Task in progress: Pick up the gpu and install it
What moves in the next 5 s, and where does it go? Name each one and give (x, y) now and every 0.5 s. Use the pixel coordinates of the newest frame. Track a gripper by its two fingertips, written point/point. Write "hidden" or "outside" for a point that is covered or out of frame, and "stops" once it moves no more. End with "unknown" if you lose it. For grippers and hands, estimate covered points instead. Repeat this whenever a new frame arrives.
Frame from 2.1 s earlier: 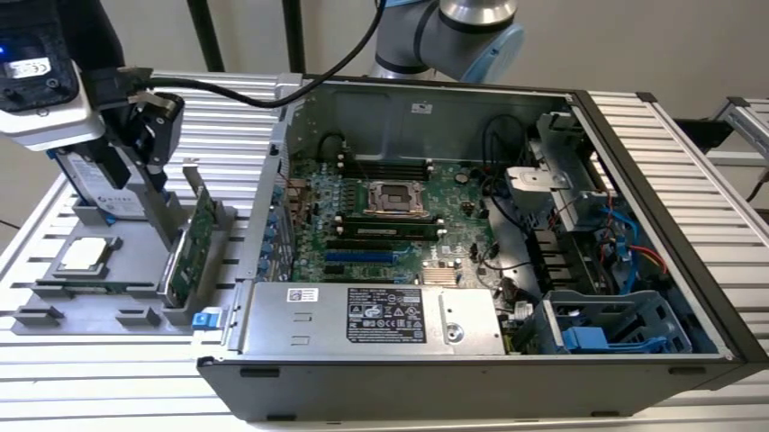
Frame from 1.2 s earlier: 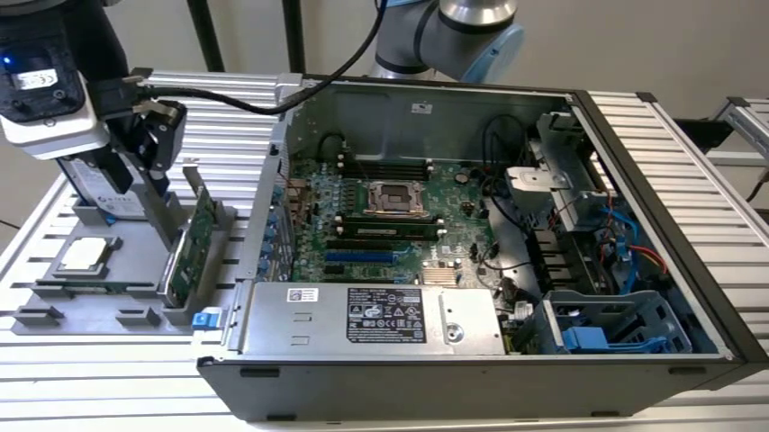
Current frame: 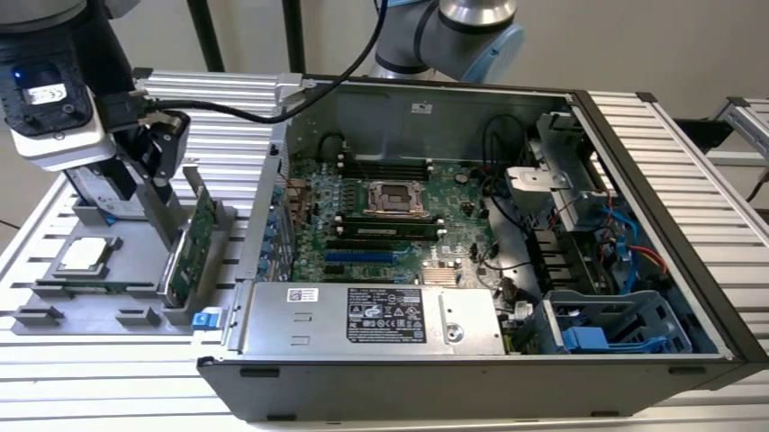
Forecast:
gripper: (190, 190)/(101, 182) (191, 192)/(103, 184) (191, 194)/(104, 187) (192, 196)/(105, 189) (193, 198)/(107, 191) (193, 199)/(107, 191) (194, 200)/(108, 192) (195, 202)/(109, 194) (196, 204)/(110, 196) stops

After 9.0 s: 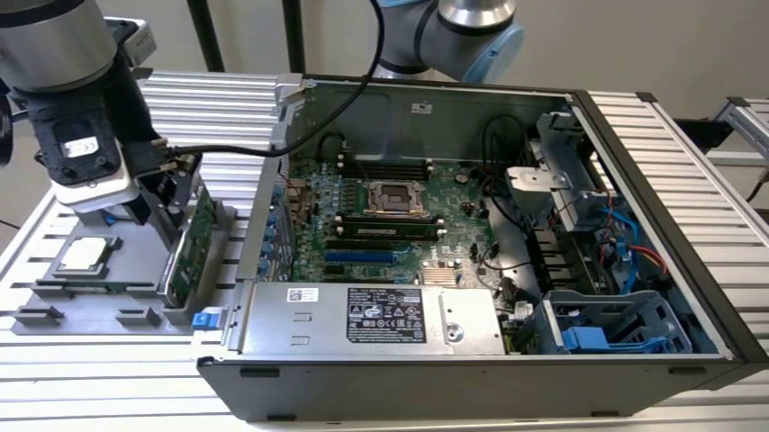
gripper: (201, 216)/(118, 209) (201, 217)/(119, 209) (202, 218)/(120, 211) (203, 221)/(122, 214) (204, 223)/(123, 216) (204, 224)/(124, 217) stops

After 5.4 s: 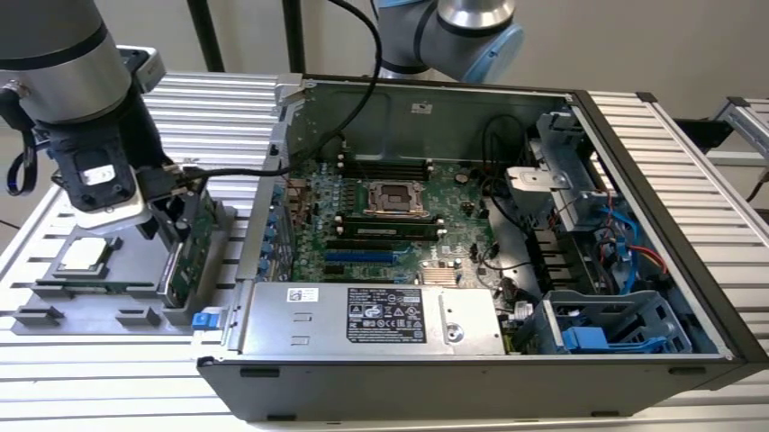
gripper: (207, 231)/(128, 224) (208, 233)/(130, 226) (208, 234)/(130, 227) (208, 234)/(131, 227) (209, 236)/(132, 229) (210, 237)/(133, 230) (210, 239)/(134, 233) (212, 242)/(136, 236) (213, 245)/(138, 239) (214, 249)/(140, 242) (215, 251)/(142, 245)

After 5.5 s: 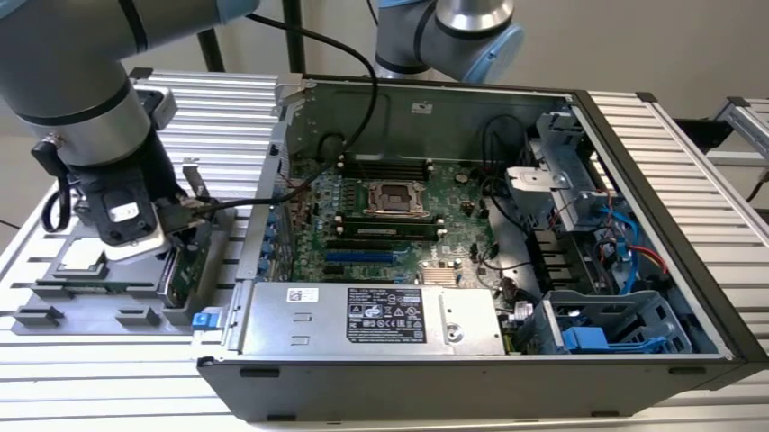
gripper: (216, 251)/(142, 246) (216, 252)/(142, 247) (216, 252)/(143, 248) (216, 253)/(143, 248) (216, 253)/(143, 248) (217, 254)/(144, 250) (217, 255)/(144, 250) (217, 255)/(144, 250) (217, 255)/(144, 251) (185, 259)/(185, 259) (185, 259)/(185, 259)

